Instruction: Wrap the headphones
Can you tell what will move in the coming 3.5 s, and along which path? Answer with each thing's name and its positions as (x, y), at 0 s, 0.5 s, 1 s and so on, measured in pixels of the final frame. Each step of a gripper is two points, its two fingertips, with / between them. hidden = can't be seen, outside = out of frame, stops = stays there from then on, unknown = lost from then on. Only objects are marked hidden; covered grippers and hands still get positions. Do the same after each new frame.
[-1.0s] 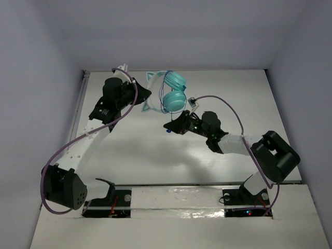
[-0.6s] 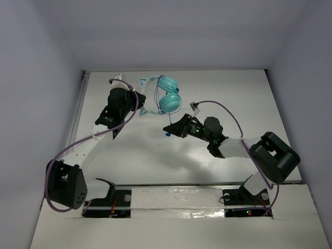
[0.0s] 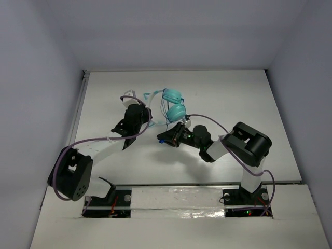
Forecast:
teal cat-ear headphones with blue cable: (167, 107) (167, 109) (168, 114) (170, 119) (174, 120) stops
robot's left gripper: (147, 110)/(149, 109) (148, 113)/(150, 113) (150, 115)/(152, 114) (153, 122)/(155, 121) (155, 121)/(158, 120) (156, 120)/(158, 120) (152, 113)/(162, 111) (122, 89)/(139, 84)
robot's right gripper: (157, 137)/(157, 138) (160, 126)/(160, 128) (161, 115)/(160, 118) (159, 107)/(159, 113) (171, 97)/(172, 102) (213, 106)/(213, 106) (227, 113)/(235, 117) (267, 103)/(274, 109)

